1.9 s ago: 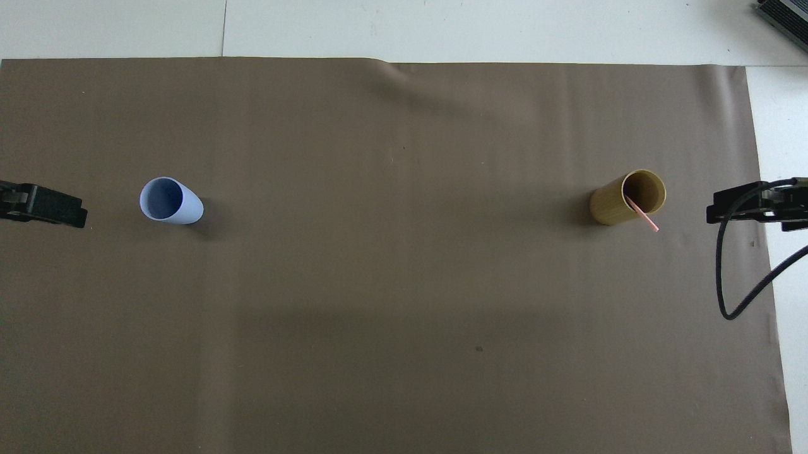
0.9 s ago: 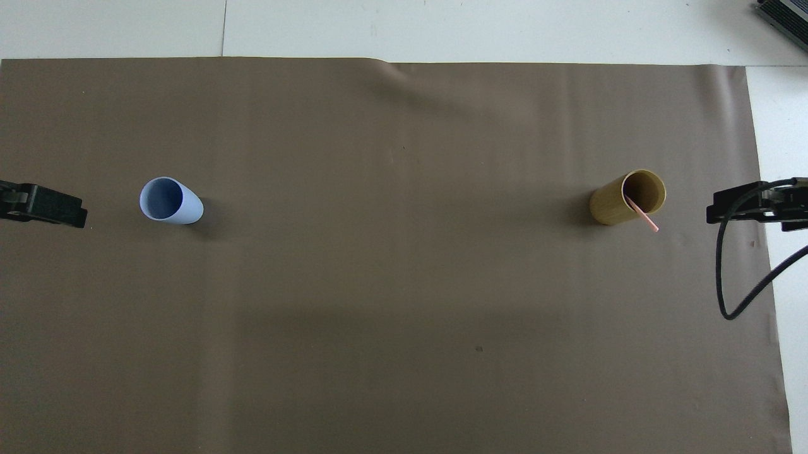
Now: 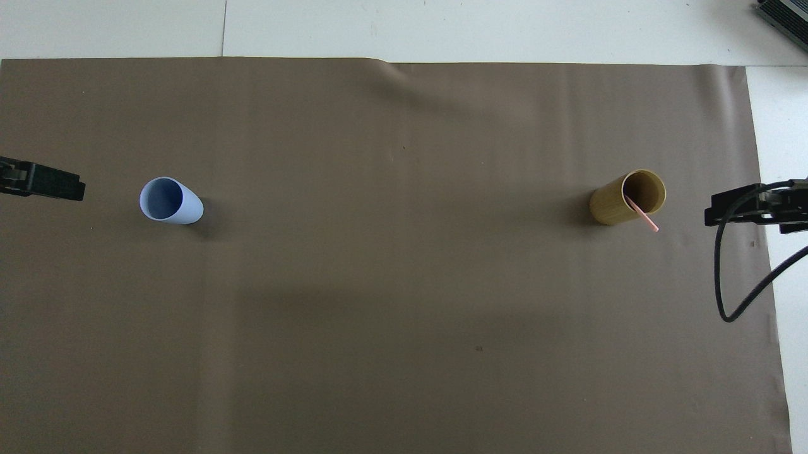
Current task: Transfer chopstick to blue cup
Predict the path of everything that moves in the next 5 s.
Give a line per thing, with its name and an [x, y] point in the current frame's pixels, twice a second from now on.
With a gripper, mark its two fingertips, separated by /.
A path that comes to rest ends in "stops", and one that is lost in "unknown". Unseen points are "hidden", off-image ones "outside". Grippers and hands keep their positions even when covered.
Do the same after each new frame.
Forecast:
blue cup: [172, 201] [172, 201] [172, 201] [172, 201] [173, 197] [188, 192] [242, 195] [338, 216] [375, 242] [385, 255] [385, 255]
robot's left gripper: [74, 190]/outside [97, 166]/[33, 158] [133, 183]/[79, 177] [162, 194]/[114, 190] [157, 193]/[149, 193] [155, 190]/[152, 190] [225, 194]/[222, 194] [321, 218]/[318, 218] [363, 251]/[360, 251] [381, 248]/[352, 252] [352, 235]/[300, 243]
robot's right gripper: [781, 225]/[710, 217] [781, 224]/[710, 217] [779, 223]/[709, 216] [777, 224]/[708, 217] [777, 225]/[707, 218] [771, 227]/[703, 220] [734, 198]/[677, 186] [670, 201]/[625, 180] [667, 226]/[622, 205] [671, 230]/[626, 210] [658, 228]/[631, 216]

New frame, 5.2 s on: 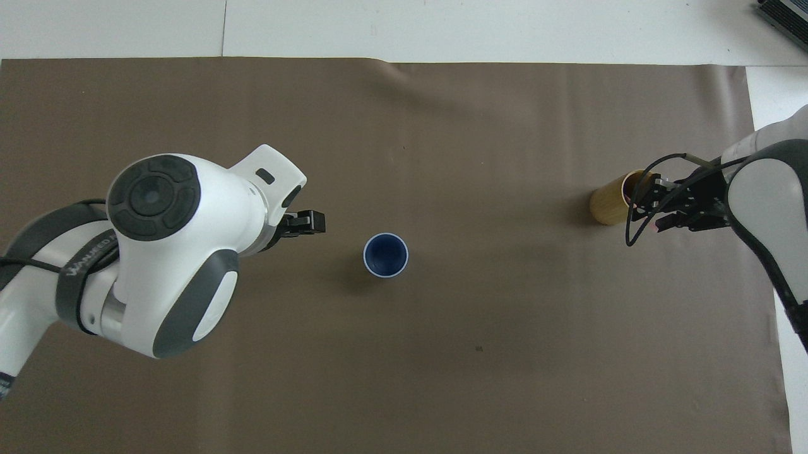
pink chopstick: [634, 206] [629, 204] [633, 201] [646, 200] [647, 211] [594, 230] [472, 253] [403, 254] [384, 258] stops
robot's left gripper: [305, 226]/[250, 231] [198, 200]/[136, 199] [85, 191]/[11, 185] [31, 195]/outside [41, 216]/outside [49, 237]/outside stops
robot's right gripper: [655, 226]/[632, 216] [644, 223]/[640, 221] [647, 220]/[644, 218] [661, 216]/[657, 215] [688, 232]/[683, 230] [608, 251]/[603, 248] [474, 270]/[470, 265] [394, 257]/[392, 252] [375, 263]/[373, 258] [369, 269]/[367, 264] [378, 266]/[374, 257]

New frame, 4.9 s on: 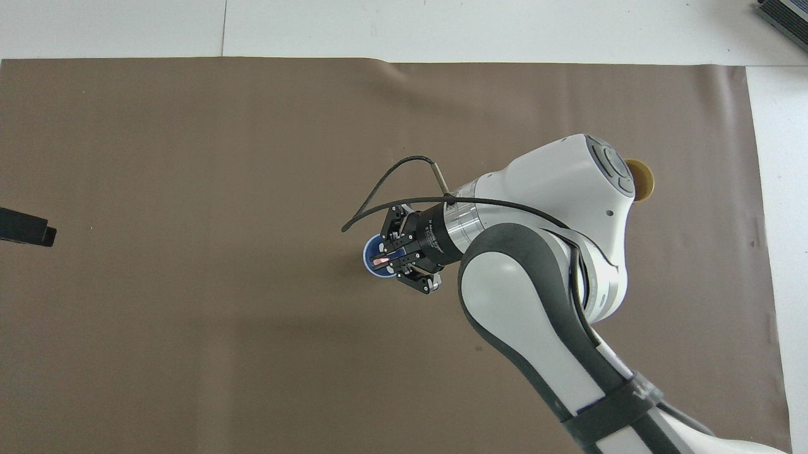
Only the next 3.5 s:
pink chopstick: [381, 261] [385, 267] [376, 277] stops
robot's right gripper: [376, 266]/[373, 260] [396, 267]/[379, 229] [436, 263]/[401, 212] [556, 221]/[501, 192] [642, 200]/[575, 178] [772, 214]/[696, 185] outside/[736, 209] [797, 231]/[722, 214]

